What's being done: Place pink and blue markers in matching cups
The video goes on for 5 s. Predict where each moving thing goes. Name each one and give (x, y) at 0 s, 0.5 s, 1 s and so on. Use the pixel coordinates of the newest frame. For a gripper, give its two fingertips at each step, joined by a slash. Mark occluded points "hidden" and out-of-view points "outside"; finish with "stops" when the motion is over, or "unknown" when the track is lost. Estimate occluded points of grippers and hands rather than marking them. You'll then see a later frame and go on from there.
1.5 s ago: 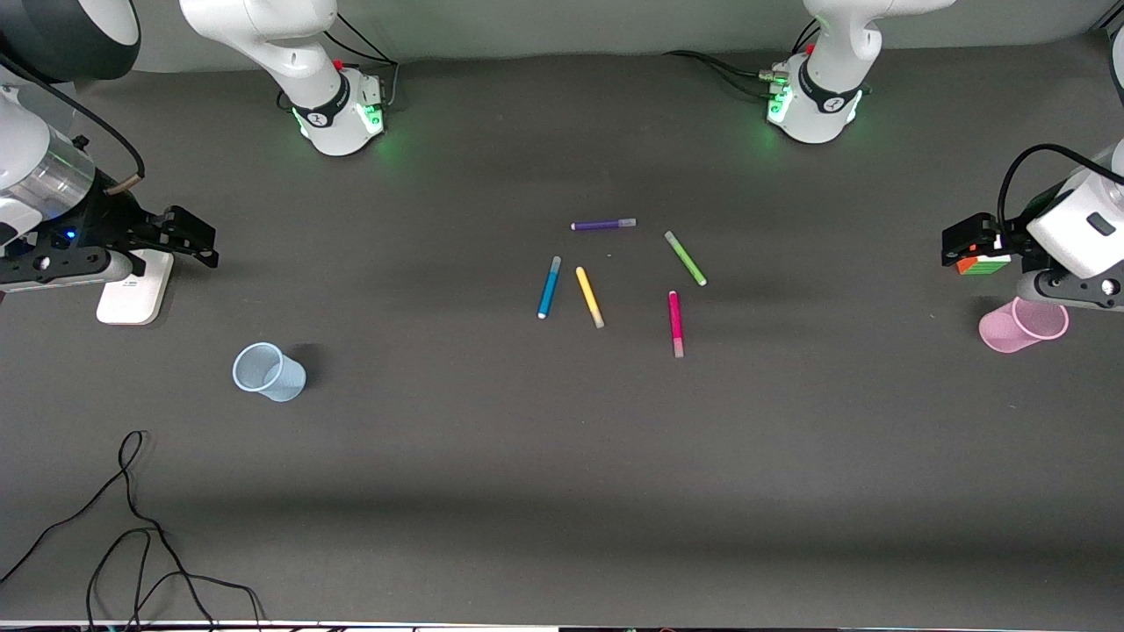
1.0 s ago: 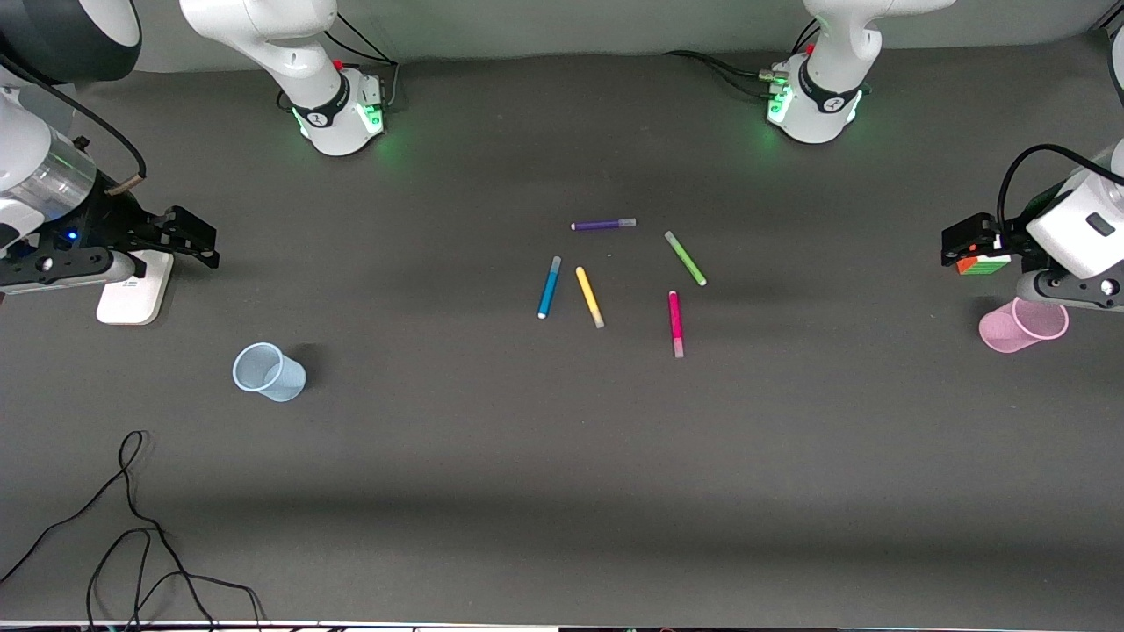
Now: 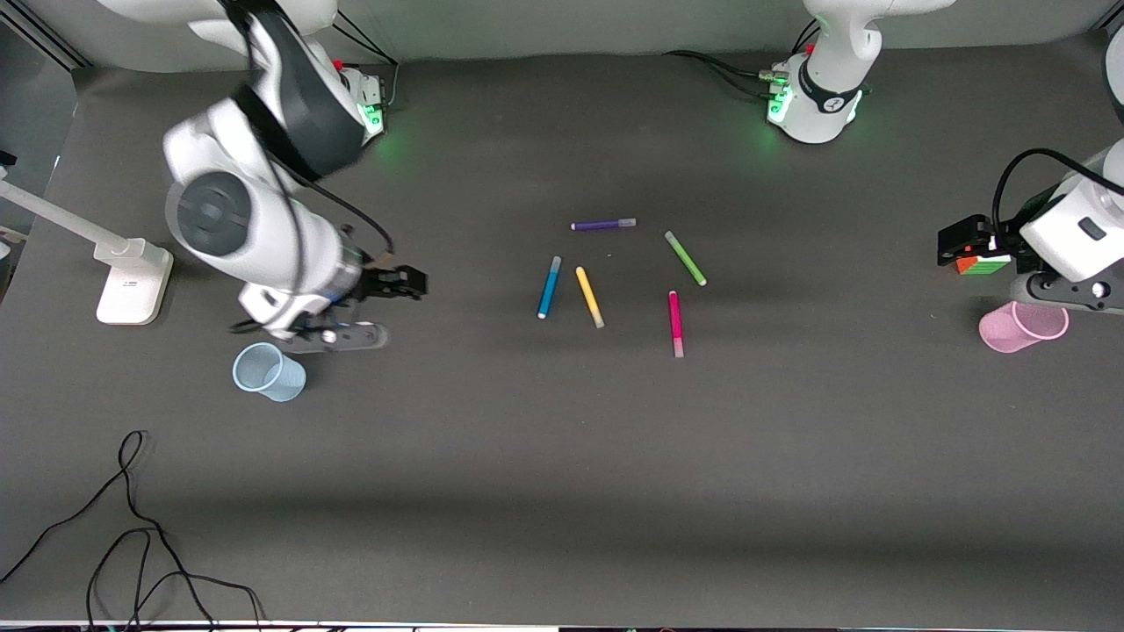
blue marker: (550, 288) (550, 288) (550, 288) (550, 288) (550, 288) (553, 289) (529, 305) (460, 321) (416, 325) (415, 325) (368, 341)
robot's left gripper: (943, 259)/(1016, 266) (921, 272)/(988, 280) (818, 306)/(876, 311) (731, 331)/(784, 333) (715, 335)/(766, 336) (710, 339)/(762, 340) (664, 343)/(711, 339) (654, 345)/(700, 341) (657, 331)/(702, 328) (664, 324)/(693, 323) (674, 326)/(682, 325)
robot's right gripper: (354, 298)/(412, 293) (430, 301)/(483, 303) (489, 305)/(536, 314) (512, 302)/(553, 318) (529, 300)/(564, 313) (543, 304)/(552, 308) (526, 322)/(533, 325) (443, 344)/(452, 347) (401, 346)/(411, 348) (402, 344)/(412, 346) (366, 359)/(377, 360)

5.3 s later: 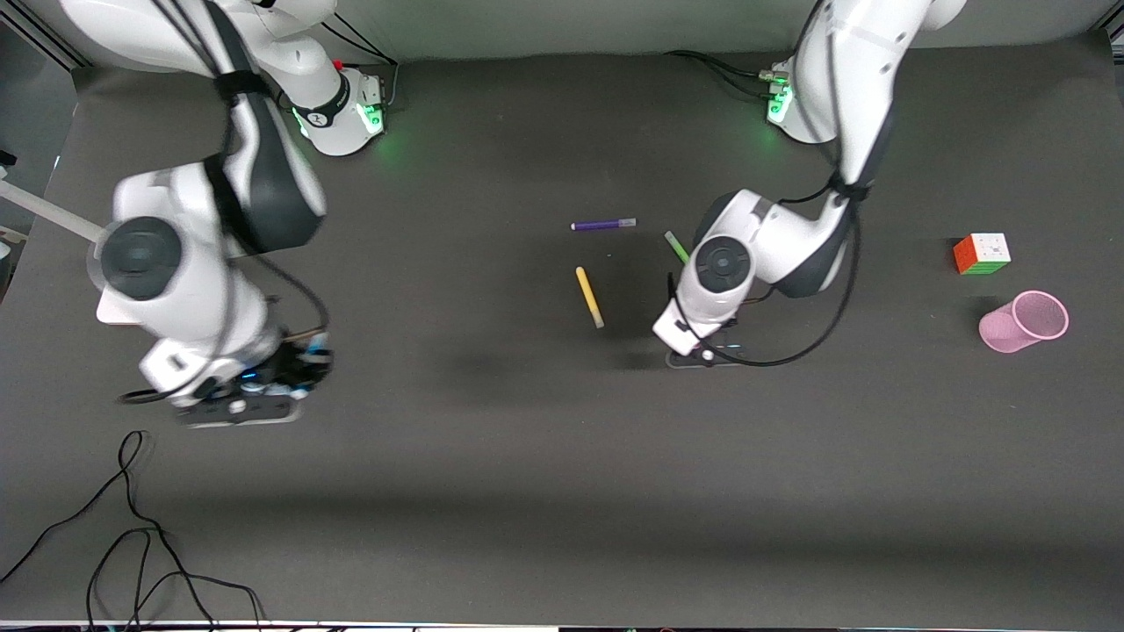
blue marker: (309, 362) (191, 405) (229, 386) (242, 383) (256, 380) (265, 377) stops
pink marker: hidden (831, 290) (971, 312) (991, 312) (1011, 312) (1023, 315) (1017, 324) stops
robot's left gripper: (688, 331)/(697, 331) (824, 298)/(836, 298) (972, 299)/(985, 302) (1030, 302)/(1040, 309) (1051, 286)/(1059, 295) (1030, 294)/(1035, 303) (1021, 309)/(1026, 317) (1028, 310)/(1039, 326) (1044, 322)/(1050, 329) (1057, 301)/(1066, 309) (980, 275)/(994, 280)
robot's right gripper: (293, 386)/(305, 386) (183, 426)/(196, 423) (217, 405)/(229, 402) (245, 377)/(256, 374) (234, 370)/(250, 367) (209, 371)/(263, 361) (192, 371)/(250, 358) (182, 334)/(243, 318) (171, 274)/(238, 257) (151, 250)/(219, 235) (149, 242)/(217, 228)

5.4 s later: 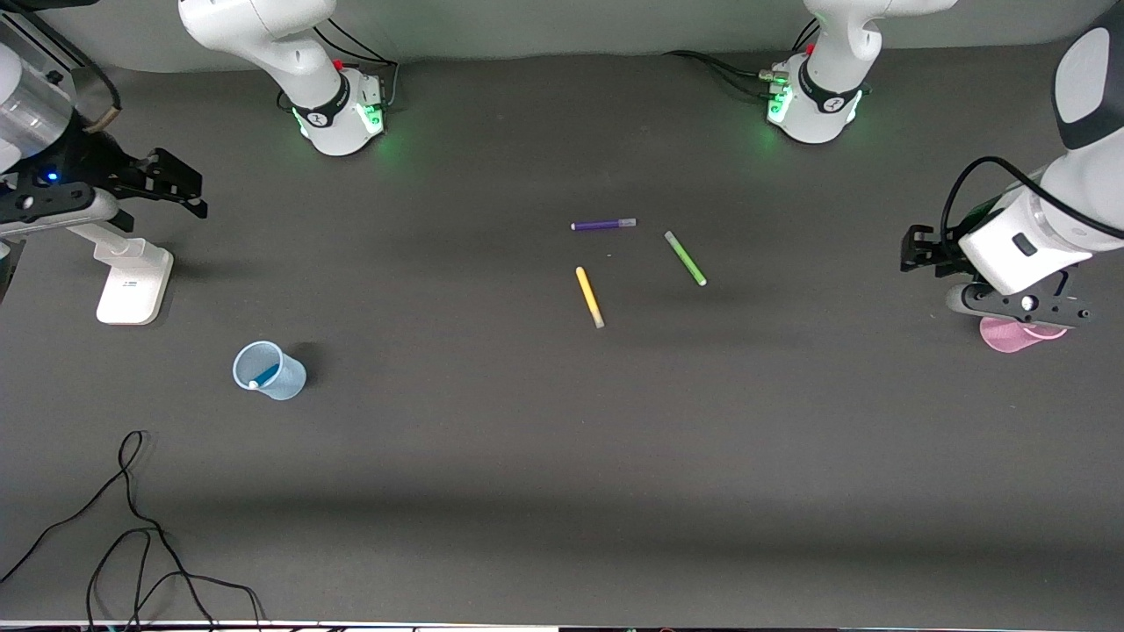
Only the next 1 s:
robot's left gripper: (907, 265)/(936, 270) (910, 252)/(980, 259) (931, 241)/(1005, 245)
robot's right gripper: (137, 227)/(205, 214) (89, 205)/(156, 197) (90, 215)/(157, 207)

